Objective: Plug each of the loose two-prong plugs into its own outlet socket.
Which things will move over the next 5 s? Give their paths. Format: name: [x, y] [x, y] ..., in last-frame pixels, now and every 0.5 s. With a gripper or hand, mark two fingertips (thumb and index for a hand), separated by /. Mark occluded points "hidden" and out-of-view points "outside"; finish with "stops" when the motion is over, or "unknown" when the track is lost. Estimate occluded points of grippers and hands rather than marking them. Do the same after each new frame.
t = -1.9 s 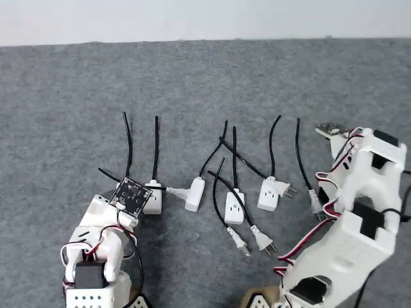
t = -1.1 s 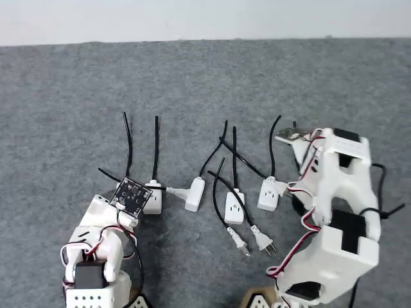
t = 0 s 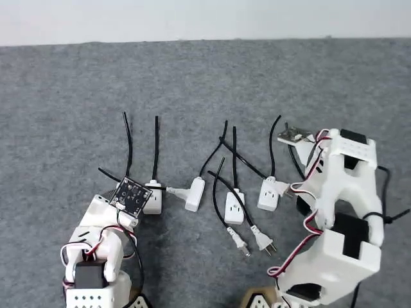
white plug with black cord: [303, 177] [303, 177] [303, 177] [303, 177] [302, 176] [300, 172] [299, 161] [296, 146] [277, 129] [271, 104] [263, 124]
left gripper: [123, 188]/[127, 190] [123, 188]/[127, 190] [123, 188]/[127, 190] [123, 188]/[127, 190] [108, 176]/[112, 177] [65, 139]/[69, 139] [47, 133]/[52, 132] [80, 161]/[84, 161] [127, 173]/[130, 175] [133, 182]/[136, 184] [133, 182]/[136, 184]
right gripper: [307, 211]/[328, 200] [314, 207]/[328, 197] [314, 207]/[328, 196] [314, 207]/[327, 196] [314, 205]/[327, 195] [312, 199]/[325, 189] [311, 190]/[325, 179] [306, 176]/[321, 166] [282, 160]/[298, 152] [271, 138]/[288, 133] [259, 147]/[277, 142]

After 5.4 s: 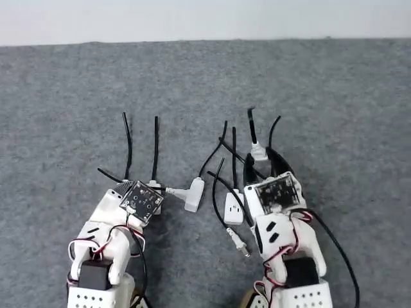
white plug with black cord: [256, 141] [234, 138] [213, 136] [191, 141] [189, 160] [192, 165] [193, 166] [196, 169] [203, 174] [210, 179] [214, 182]
left gripper: [133, 182]/[136, 184] [160, 178]/[163, 180] [187, 174]/[190, 177] [211, 181]/[214, 184] [215, 173]/[218, 176] [203, 169]/[207, 171] [216, 179]/[219, 182] [221, 183]/[224, 186] [214, 178]/[217, 181] [207, 173]/[211, 176] [208, 165]/[211, 167]
right gripper: [249, 154]/[268, 148] [229, 152]/[247, 143] [209, 150]/[226, 137] [187, 155]/[204, 138] [184, 171]/[200, 154] [187, 177]/[202, 160] [188, 178]/[204, 160] [190, 178]/[206, 161] [193, 180]/[210, 162] [196, 181]/[214, 163] [198, 182]/[216, 164]

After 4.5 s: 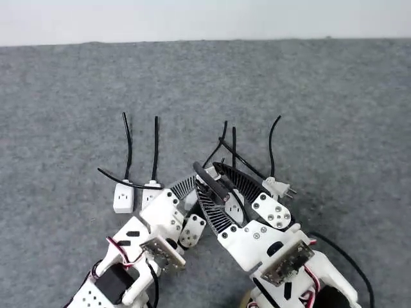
white plug with black cord: [210, 179] [214, 182] [213, 182] [211, 182] [211, 184] [222, 197] [231, 207] [234, 197] [249, 164] [240, 165] [231, 166]
left gripper: [207, 173]/[211, 176] [208, 165]/[211, 167] [204, 171]/[207, 174] [206, 178]/[209, 181] [206, 181]/[209, 184] [197, 169]/[199, 171] [188, 159]/[192, 161] [160, 145]/[164, 146] [134, 133]/[138, 134] [123, 133]/[127, 133] [112, 132]/[116, 132]
right gripper: [196, 181]/[214, 163] [198, 182]/[216, 164] [197, 182]/[215, 164] [196, 183]/[214, 165] [195, 183]/[213, 165] [194, 184]/[211, 167] [193, 185]/[210, 168] [200, 181]/[217, 165] [232, 164]/[251, 156] [228, 177]/[247, 170] [225, 191]/[243, 184]

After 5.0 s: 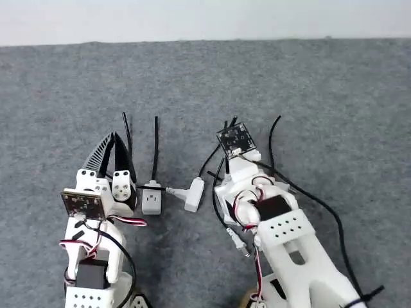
white plug with black cord: [231, 166] [236, 167] [241, 168] [244, 174] [245, 179] [244, 181] [243, 184] [245, 186] [245, 186] [246, 187] [247, 190]
white plug with black cord: [246, 215] [246, 215] [246, 215] [246, 215] [246, 215] [246, 215] [246, 215] [253, 214] [254, 215] [254, 215] hidden
left gripper: [112, 132]/[116, 132] [114, 134]/[117, 134] [115, 135]/[119, 135] [116, 136]/[119, 136] [116, 137]/[119, 137] [116, 137]/[119, 137] [116, 137]/[119, 137] [116, 137]/[119, 137] [118, 137]/[121, 137] [123, 138]/[127, 139] [125, 138]/[129, 139]
right gripper: [225, 191]/[243, 184] [227, 194]/[245, 189] [229, 197]/[247, 193] [230, 202]/[248, 199] [230, 207]/[248, 203] [230, 208]/[248, 203] [231, 209]/[249, 203] [236, 211]/[253, 204] [237, 212]/[254, 204] [237, 213]/[253, 204] [236, 217]/[252, 206]

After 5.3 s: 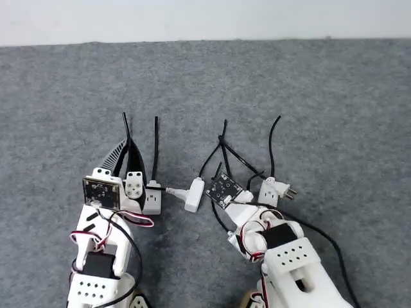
white plug with black cord: [248, 193] [260, 188] [273, 184] [288, 187] [301, 197] [301, 199] [301, 199] [315, 196] [340, 192] [365, 188] [388, 184]
white plug with black cord: hidden hidden hidden hidden [280, 200] [279, 200] [279, 200] [286, 205] [297, 212] [304, 217] [304, 217]
white plug with black cord: [261, 173] [262, 173] [262, 172] [262, 170] [263, 168] [263, 168] [263, 168] [265, 163] [270, 155] [273, 150] [273, 150]
white socket with black cord: [235, 194] [238, 194] [240, 194] [243, 194] [246, 193] [247, 193] [247, 193] [258, 187] [277, 177] [299, 173] [324, 177]
white socket with black cord: [270, 175] [270, 175] [270, 175] [270, 174] [270, 173] [270, 173] [270, 173] [274, 171] [279, 167] [282, 165] [282, 165]
left gripper: [127, 138]/[130, 139] [128, 138]/[131, 139] [128, 138]/[132, 139] [129, 138]/[133, 139] [129, 138]/[133, 139] [129, 138]/[133, 139] [129, 138]/[133, 139] [131, 138]/[134, 139] [133, 139]/[137, 140] stops
right gripper: [235, 219]/[250, 207] [252, 218]/[267, 207] [268, 217]/[284, 208] [280, 215]/[296, 207] [278, 213]/[293, 206] [268, 217]/[284, 210] [267, 221]/[282, 214] [267, 224]/[283, 217] [268, 227]/[284, 219] stops
human hand: outside outside outside outside outside outside [306, 209]/[300, 196] [316, 203]/[312, 192] [333, 194]/[333, 186] [343, 195]/[347, 185] [348, 207]/[356, 187]

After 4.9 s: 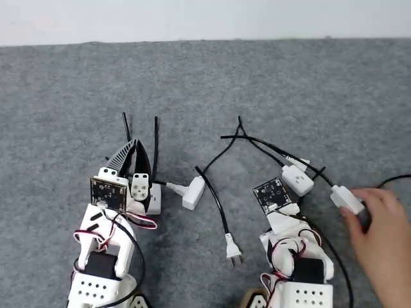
white plug with black cord: [386, 185] [398, 181] [397, 102] stops
white plug with black cord: [223, 223] [223, 223] [223, 223] [223, 223] [224, 222] [228, 221] [238, 221] [243, 221] stops
white socket with black cord: [318, 178] [350, 176] [342, 100] stops
white socket with black cord: [153, 176] [153, 176] [153, 176] [153, 176] [154, 178] [158, 183] stops
joined white plug and socket with black cords: [185, 182] [185, 182] [185, 182] [185, 182] [187, 184] [212, 181] [271, 162] [383, 95] [383, 63] [380, 86] [380, 86]
human hand: [342, 209]/[351, 191] [371, 200]/[374, 172] [322, 178]/[320, 163] [295, 170]/[291, 157] [171, 212]/[174, 190] [200, 200]/[201, 184] [261, 190]/[259, 159] [366, 176]/[382, 116] outside outside outside

